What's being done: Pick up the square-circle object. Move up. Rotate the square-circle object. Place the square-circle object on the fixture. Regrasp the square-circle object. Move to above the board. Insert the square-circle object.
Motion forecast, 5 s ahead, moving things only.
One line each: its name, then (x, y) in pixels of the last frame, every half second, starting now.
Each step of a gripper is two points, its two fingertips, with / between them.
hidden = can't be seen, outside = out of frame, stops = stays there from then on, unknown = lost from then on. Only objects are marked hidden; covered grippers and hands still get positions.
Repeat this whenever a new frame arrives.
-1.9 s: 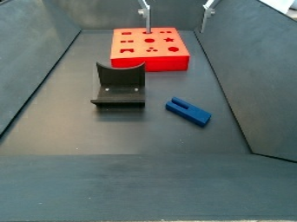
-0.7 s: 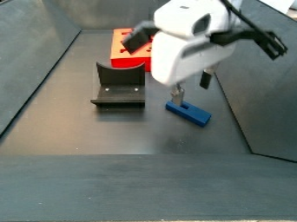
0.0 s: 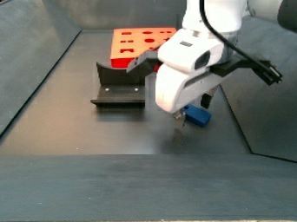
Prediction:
blue two-pronged square-circle peg: (188, 112) (188, 112) (190, 114) (187, 112) (187, 105) (187, 94) (185, 82) (183, 71) (182, 66) (183, 65) (186, 64)
gripper: (181, 124)/(203, 108) (181, 127)/(203, 110) (190, 123)/(199, 116) (187, 122)/(196, 115) (186, 115)/(196, 108) (186, 99)/(196, 92) (182, 79)/(193, 73) (182, 75)/(193, 69) (182, 75)/(193, 69) (182, 74)/(194, 69) (180, 73)/(196, 71)

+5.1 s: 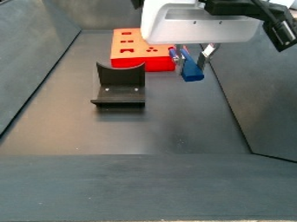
blue two-pronged square-circle peg: (187, 63) (190, 64) (193, 64) (195, 65) (199, 68) (201, 70) (201, 72) (200, 74) (200, 76) (197, 76) (194, 80)
gripper: (180, 73)/(196, 71) (180, 71)/(197, 73) (180, 69)/(197, 75) (181, 68)/(196, 76) (184, 67)/(193, 77) (186, 67)/(191, 77) (189, 67)/(188, 77) (192, 68)/(185, 76) (194, 69)/(182, 74) (196, 71)/(180, 73) (197, 72)/(180, 72)

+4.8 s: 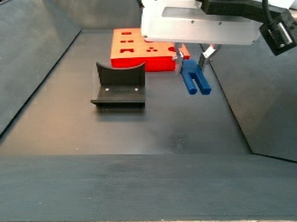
blue two-pronged square-circle peg: (195, 76) (193, 85) (191, 94) (189, 101) (188, 107) (187, 112) stops
gripper: (197, 72)/(180, 72) (197, 77)/(180, 76) (194, 90)/(178, 89) (192, 97)/(177, 97) (191, 101)/(176, 102) (199, 102)/(166, 102) (203, 87)/(167, 86) (205, 75)/(168, 74) (202, 73)/(171, 81) (197, 71)/(176, 85) (192, 68)/(182, 88)

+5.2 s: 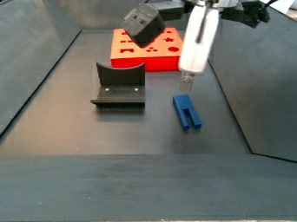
gripper: (190, 68)/(185, 88) (184, 67)/(191, 89) (178, 67)/(198, 89) (173, 69)/(203, 87) (170, 71)/(206, 84) (168, 74)/(206, 81) (169, 78)/(206, 81) (168, 91)/(203, 93) (167, 99)/(201, 101) (167, 104)/(200, 105) (175, 104)/(190, 105)

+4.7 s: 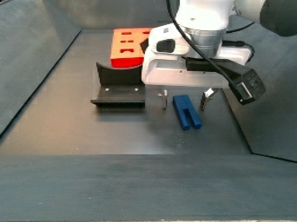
blue two-pronged square-circle peg: (187, 112) (187, 102) (189, 92) (191, 80) (193, 68) (198, 49) (185, 33) (162, 24) (144, 24) (134, 24) (126, 25)
gripper: (167, 105)/(199, 107) (176, 98)/(191, 99) (177, 89)/(193, 90) (178, 76)/(195, 77) (180, 62)/(198, 64) (183, 44)/(203, 46) (171, 26)/(189, 28) (151, 21)/(169, 23) (133, 20)/(150, 23) (122, 21)/(140, 24) (112, 21)/(130, 22)

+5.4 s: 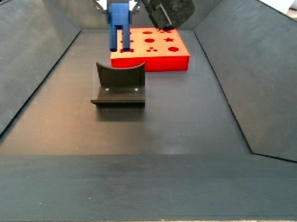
blue two-pronged square-circle peg: (119, 25) (120, 50) (121, 74) (121, 80) stops
gripper: (110, 19)/(128, 20) (114, 40)/(131, 40) (113, 68)/(128, 67) (113, 74)/(127, 74) (101, 62)/(135, 63) (96, 39)/(133, 39) (96, 7)/(134, 6) (97, 7)/(135, 5) (97, 9)/(136, 5) stops

